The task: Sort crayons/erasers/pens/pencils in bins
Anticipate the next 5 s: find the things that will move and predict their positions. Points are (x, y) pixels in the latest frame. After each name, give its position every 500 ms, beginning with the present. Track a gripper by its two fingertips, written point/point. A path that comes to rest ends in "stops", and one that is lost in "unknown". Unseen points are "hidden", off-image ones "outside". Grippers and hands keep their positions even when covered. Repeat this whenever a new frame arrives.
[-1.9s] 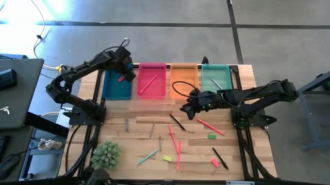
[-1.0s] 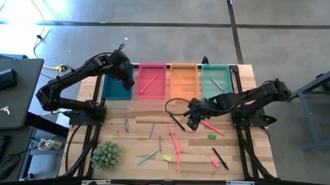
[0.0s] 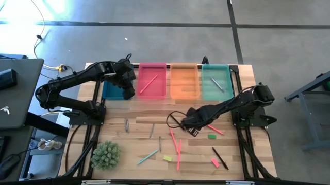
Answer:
pink pencil: (210, 127) (210, 127) (210, 127) (210, 127) (210, 127) (210, 127) (210, 127) (210, 126) (202, 122) (186, 107) (174, 83)
robot's right gripper: (197, 124)/(200, 120) (204, 119)/(206, 115) (199, 122)/(201, 118) (198, 119)/(201, 115) (198, 121)/(203, 117) (198, 122)/(203, 117) (199, 123)/(201, 121) (200, 122)/(201, 121) (191, 114)/(191, 113) (178, 100)/(179, 100) (163, 82)/(163, 82)

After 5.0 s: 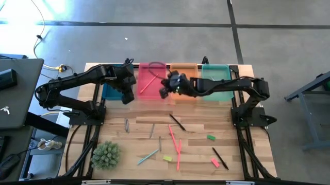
pink pencil: (174, 83) (169, 82) (165, 81) (161, 80) (161, 82) stops
robot's left gripper: (132, 90)/(134, 96) (132, 90)/(134, 95) (132, 90)/(134, 95) (132, 90)/(134, 95) (132, 90)/(134, 95) (132, 90)/(134, 95) (130, 91)/(133, 96) (131, 94)/(135, 98) (136, 100)/(140, 103) (149, 106)/(154, 109) (161, 103)/(164, 104)
robot's right gripper: (163, 82)/(163, 82) (157, 65)/(158, 65) (155, 73)/(155, 73) (158, 70)/(158, 70) (159, 72)/(160, 72) (159, 74)/(162, 72) (170, 76)/(173, 74) (180, 89)/(182, 86) (188, 82)/(190, 79) (192, 78)/(193, 75) (195, 80)/(196, 77)

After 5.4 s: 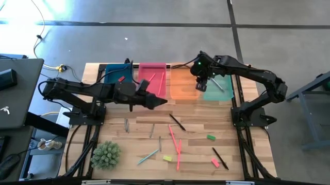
gray crayon: (152, 131) (152, 131) (152, 131) hidden hidden hidden hidden hidden hidden (187, 97) (188, 93)
robot's left gripper: (165, 100)/(168, 101) (159, 108)/(164, 110) (154, 120)/(160, 122) (148, 127)/(154, 130) (148, 131)/(153, 134) (149, 133)/(154, 136) (152, 134)/(152, 134) (157, 128)/(157, 128) (174, 110)/(174, 110) (186, 102)/(186, 102) (188, 95)/(188, 95)
robot's right gripper: (196, 80)/(197, 76) (197, 80)/(198, 76) (197, 80)/(198, 76) (197, 80)/(198, 76) (197, 80)/(198, 76) (197, 80)/(198, 77) (203, 79)/(204, 75) (203, 87)/(203, 83) (200, 89)/(200, 86) (196, 92)/(195, 89) (192, 92)/(191, 88)

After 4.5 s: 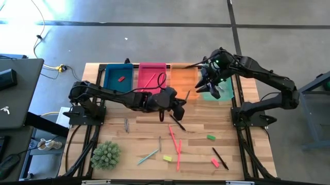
gray crayon: (187, 97) (188, 93) (189, 91) (189, 91) (189, 91) (190, 87) hidden hidden hidden (185, 90) (185, 90)
robot's left gripper: (186, 102)/(186, 102) (188, 95)/(188, 95) (188, 94)/(188, 94) (188, 94)/(188, 94) (185, 93)/(188, 95) (178, 97)/(182, 101) (167, 105)/(171, 108) (157, 115)/(161, 119) (152, 129)/(155, 134) (146, 139)/(150, 143) (139, 152)/(143, 157)
robot's right gripper: (196, 92)/(195, 89) (192, 92)/(191, 88) (189, 88)/(189, 86) (189, 87)/(189, 87) (190, 87)/(189, 87) (190, 85)/(190, 85) (186, 86)/(186, 85) (187, 88)/(187, 88) (187, 88)/(187, 87) (189, 87)/(190, 84) (191, 82)/(193, 79)

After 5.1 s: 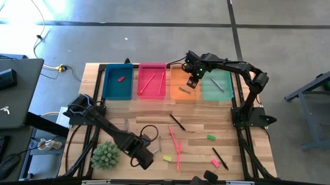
light blue pen: (148, 157) (148, 157) (148, 157) (148, 157) (147, 155) (148, 150) (156, 139) (156, 125) (157, 122) stops
robot's left gripper: (138, 153)/(143, 158) (139, 157)/(144, 163) (139, 159)/(143, 165) (138, 156)/(141, 160) (138, 158)/(139, 159) (141, 154)/(141, 155) (148, 144)/(148, 144) (155, 127)/(155, 127) (156, 120)/(157, 122) (154, 121)/(158, 125) (152, 122)/(156, 126)
robot's right gripper: (191, 82)/(193, 79) (191, 82)/(193, 79) (190, 81)/(192, 79) (194, 79)/(195, 76) (198, 72)/(200, 69) (198, 78)/(199, 75) (199, 85)/(200, 82) (199, 89)/(199, 86) stops

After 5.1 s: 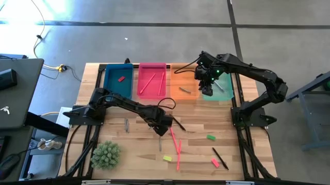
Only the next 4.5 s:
robot's left gripper: (151, 122)/(155, 126) (151, 125)/(154, 129) (153, 127)/(153, 127) (156, 123)/(156, 123) (156, 123)/(156, 123) (157, 121)/(159, 124) (163, 120)/(165, 123) (161, 119)/(163, 123) (158, 121)/(160, 123) (158, 123)/(158, 123)
robot's right gripper: (199, 90)/(199, 87) (203, 92)/(203, 89) (207, 89)/(207, 86) (205, 94)/(205, 90) stops

